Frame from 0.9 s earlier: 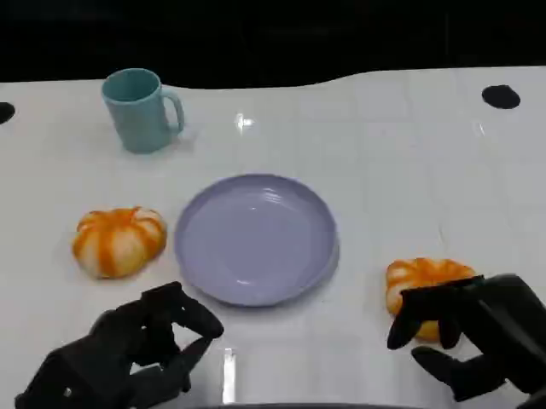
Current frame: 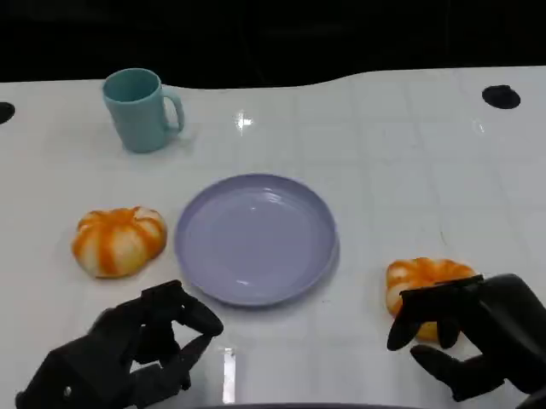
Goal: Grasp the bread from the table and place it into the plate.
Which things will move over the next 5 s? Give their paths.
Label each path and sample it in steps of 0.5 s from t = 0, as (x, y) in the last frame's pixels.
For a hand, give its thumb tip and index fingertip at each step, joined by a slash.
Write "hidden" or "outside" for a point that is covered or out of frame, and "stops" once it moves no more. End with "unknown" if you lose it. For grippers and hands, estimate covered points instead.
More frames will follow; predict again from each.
orange striped bread: (431, 299) (431, 299) (431, 299) (430, 297) (427, 293) (424, 289) (400, 265) (376, 241) (352, 216) (307, 224) (268, 237)
left robot hand: (209, 337)/(220, 331) (210, 337)/(220, 331) (210, 337)/(221, 331) (212, 337)/(222, 332) (215, 337)/(225, 332) (218, 337)/(229, 332) (219, 337)/(229, 331) (219, 336)/(230, 331) (219, 336)/(230, 330) (219, 341)/(230, 336) (219, 346)/(231, 342)
right robot hand: (412, 349)/(392, 347) (422, 349)/(390, 308) (432, 349)/(388, 269) (434, 346)/(387, 248) (425, 339)/(387, 254) (416, 332)/(387, 260) (390, 306)/(365, 245) (363, 279)/(344, 229) (336, 252)/(322, 214) (294, 258)/(271, 213) (260, 263)/(231, 209)

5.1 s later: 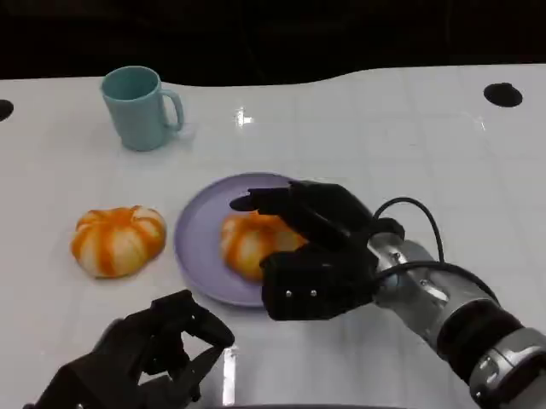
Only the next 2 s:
right robot hand: (260, 264)/(231, 204) (263, 279)/(232, 202) (314, 301)/(279, 224) (362, 315)/(340, 301) (396, 345)/(381, 347)

